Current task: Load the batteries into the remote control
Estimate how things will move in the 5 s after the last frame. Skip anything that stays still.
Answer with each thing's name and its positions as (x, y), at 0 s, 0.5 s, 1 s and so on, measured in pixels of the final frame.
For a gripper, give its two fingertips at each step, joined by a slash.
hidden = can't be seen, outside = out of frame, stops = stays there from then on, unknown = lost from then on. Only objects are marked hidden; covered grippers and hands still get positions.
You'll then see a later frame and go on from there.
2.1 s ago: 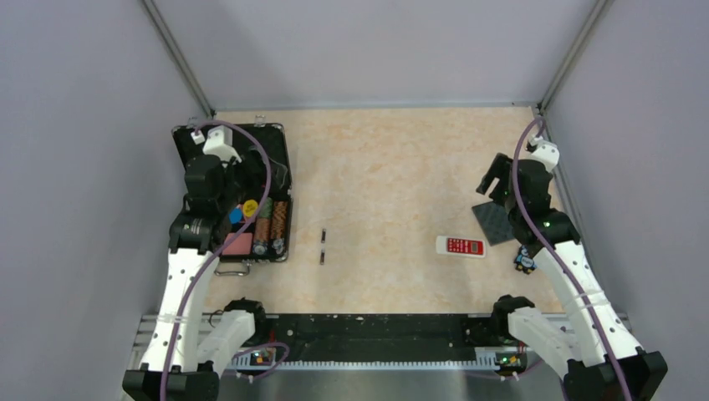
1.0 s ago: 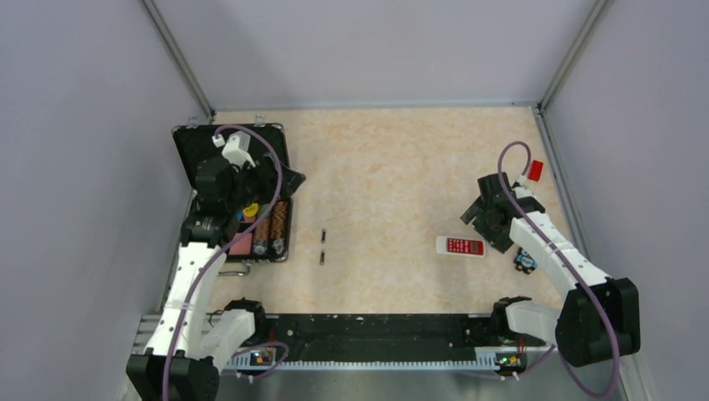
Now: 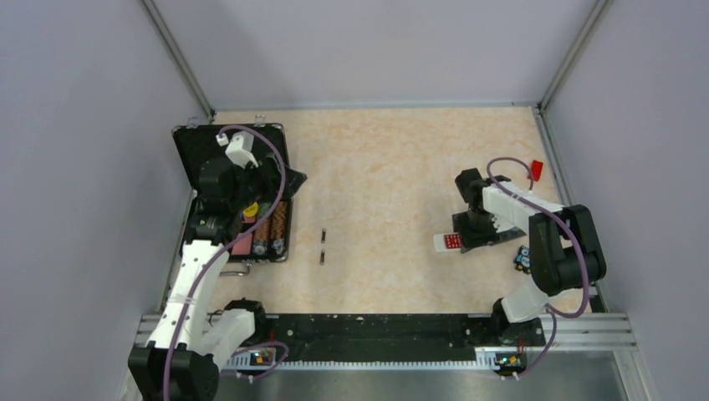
white remote control with red keypad: (458, 240) (408, 233) (393, 240) (394, 239) (394, 239) (394, 239) (394, 239) (396, 216) (398, 190) (400, 165) (401, 160)
left gripper: (307, 175)/(291, 196) (312, 189)/(295, 206) (322, 209)/(304, 226) (340, 217)/(324, 233) (384, 200)/(383, 231) (417, 210)/(395, 225) (425, 215)/(400, 227) (420, 195)/(402, 202) (414, 172)/(402, 173) (409, 150)/(403, 146) (408, 144)/(403, 141)
right gripper: (456, 227)/(464, 251) (402, 219)/(420, 237) (383, 225)/(408, 241) (388, 225)/(422, 241) (428, 225)/(452, 237) (447, 226)/(468, 238) (452, 231)/(472, 244) (436, 215)/(451, 226) (417, 197)/(428, 206) (399, 180)/(406, 187) (392, 178)/(397, 184)

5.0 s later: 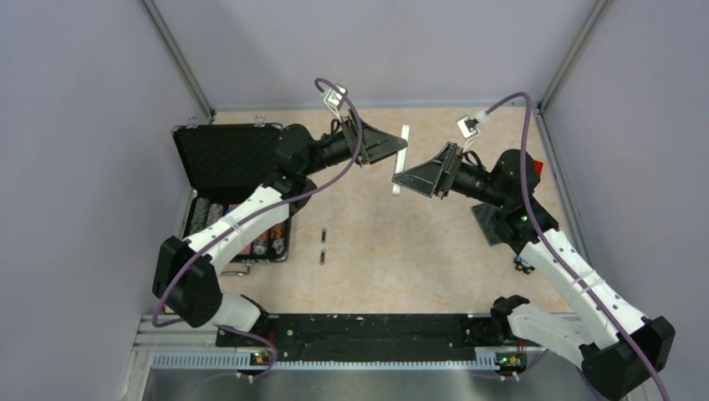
white remote control with red keypad: (401, 160) (405, 162) (405, 163) (398, 164) (388, 164) (382, 159) (364, 145) (364, 148) (363, 152) (360, 152) (359, 157)
white battery cover: (399, 183) hidden hidden hidden hidden hidden (376, 164) (376, 168) (377, 171) (377, 174) (380, 181)
left gripper: (408, 144)/(403, 141) (412, 146)/(406, 142) (409, 149)/(404, 145) (406, 145)/(400, 141) (400, 155)/(392, 147) (391, 149)/(383, 144) (372, 129)/(361, 132) (369, 131)/(358, 137) (367, 134)/(355, 141) (363, 132)/(350, 141) (360, 136)/(347, 146)
right gripper: (392, 177)/(398, 184) (387, 182)/(393, 188) (387, 184)/(393, 189) (381, 187)/(403, 200) (377, 190)/(396, 204) (376, 183)/(390, 196) (374, 163)/(379, 170) (375, 162)/(382, 171) (377, 162)/(384, 172) (376, 165)/(383, 174) (375, 173)/(383, 182)

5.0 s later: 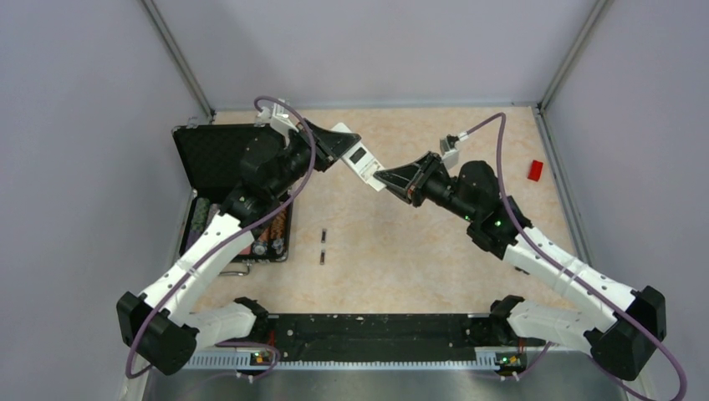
white remote control with red keypad: (359, 157) (336, 174) (322, 179) (306, 185) (269, 190) (244, 197) (240, 201) (253, 197) (295, 187) (328, 175) (333, 166)
white battery cover: (380, 182) (385, 197) (386, 234) (371, 240) (371, 240) (371, 240) hidden hidden (371, 240) stops
small black battery: (322, 257) (322, 257) (322, 257) (322, 257) (322, 257) (322, 257) (326, 258) (352, 247) (381, 209) (381, 179) (373, 166)
left gripper: (360, 136)/(347, 146) (341, 161)/(327, 170) (327, 166)/(314, 176) (311, 171)/(298, 182) (270, 174)/(260, 191) (246, 181)/(237, 202) (242, 185)/(233, 207) (255, 181)/(245, 203) (298, 170)/(284, 191) (328, 157)/(313, 177) (331, 148)/(318, 169)
right gripper: (374, 174)/(383, 183) (383, 188)/(391, 198) (393, 222)/(400, 226) (385, 238)/(393, 241) (330, 254)/(340, 254) (311, 255)/(330, 254) (319, 258)/(331, 257) (347, 245)/(356, 246) (379, 203)/(385, 211) (381, 170)/(387, 181) (373, 157)/(378, 168)

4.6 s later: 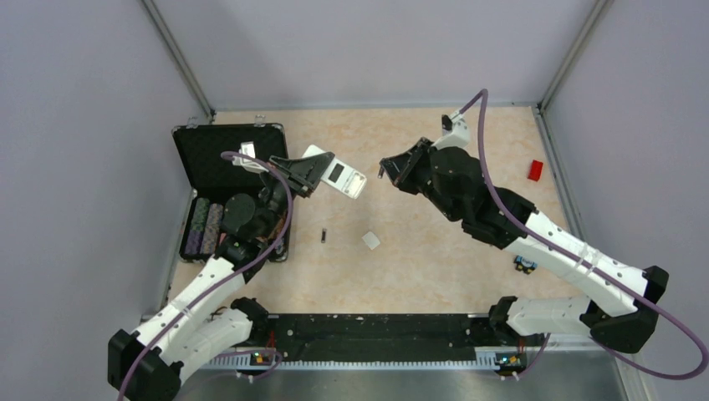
white remote control with red keypad: (335, 172) (333, 163) (334, 162) (335, 161) (335, 163) (336, 165) (334, 167) (333, 172) (339, 183) (350, 195) (354, 196)
small black battery: (381, 172) (370, 163) (359, 163) (354, 165) hidden hidden (352, 171) (352, 174) (357, 187) (366, 203) (369, 205)
left gripper: (333, 154)/(319, 174) (330, 146)/(318, 167) (330, 145)/(321, 166) (330, 146)/(322, 167) (331, 147)/(323, 169) (332, 150)/(325, 171) (330, 152)/(323, 173) (330, 156)/(322, 177) (336, 166)/(325, 187) (349, 177)/(334, 196) (354, 179)/(338, 196)
right gripper: (381, 163)/(387, 174) (370, 155)/(374, 166) (359, 153)/(364, 166) (353, 155)/(359, 169) (352, 157)/(357, 171) (351, 158)/(356, 173) (352, 160)/(357, 173) (356, 164)/(361, 178) (365, 173)/(375, 187) (370, 192)/(381, 202) (372, 202)/(381, 209)

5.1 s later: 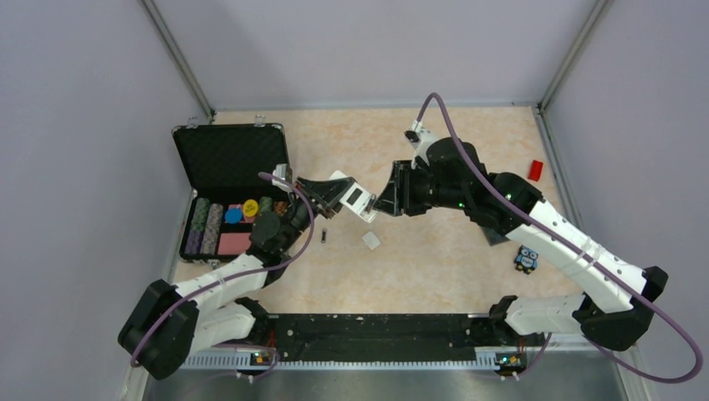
white remote control with red keypad: (354, 196) (357, 193) (356, 190) (355, 187) (354, 186) (354, 186) (354, 187) (353, 185) (350, 183) stops
small black battery: (370, 205) (372, 203) (371, 200) (369, 197) (369, 196) (368, 196) (367, 197) (365, 195) stops
left gripper: (354, 178)/(339, 196) (357, 175)/(341, 193) (356, 172)/(340, 190) (355, 169)/(339, 188) (354, 168)/(339, 187) (354, 168)/(339, 187) (353, 168)/(338, 188) (352, 166)/(337, 186) stops
right gripper: (372, 204)/(381, 210) (372, 204)/(381, 210) (373, 201)/(382, 208) (374, 199)/(383, 206) (374, 189)/(382, 196) (372, 182)/(379, 191) (369, 182)/(377, 191) (368, 180)/(375, 188) (365, 178)/(373, 187) (363, 178)/(371, 187) (363, 182)/(371, 194)

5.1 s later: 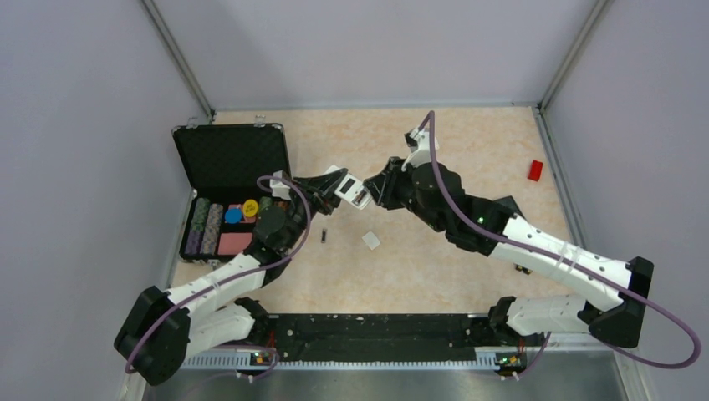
white remote control with red keypad: (347, 187) (342, 193) (331, 197) (306, 212) (250, 224) (235, 236) (239, 237) (263, 227) (282, 213) stops
small black battery: (360, 196) (356, 202) (346, 211) (323, 227) (271, 235) (256, 247) (260, 247) (282, 239) (300, 226) stops
small black battery: (323, 235) (323, 235) (323, 235) (323, 235) (323, 235) hidden hidden hidden hidden hidden (412, 247)
left gripper: (347, 170)/(333, 188) (342, 176)/(329, 194) (333, 178)/(319, 198) (308, 195)/(295, 215) (251, 208)/(242, 231) (235, 220)/(227, 243) (239, 220)/(231, 243) (263, 210)/(254, 231) (284, 196)/(274, 217) stops
right gripper: (363, 183)/(371, 196) (359, 187)/(370, 210) (346, 201)/(366, 220) (341, 214)/(361, 228) (323, 236)/(334, 238) (314, 240)/(330, 239) (337, 240)/(348, 239) (394, 239)/(401, 237) (408, 256)/(417, 254) (405, 253)/(415, 250) (394, 238)/(407, 236)

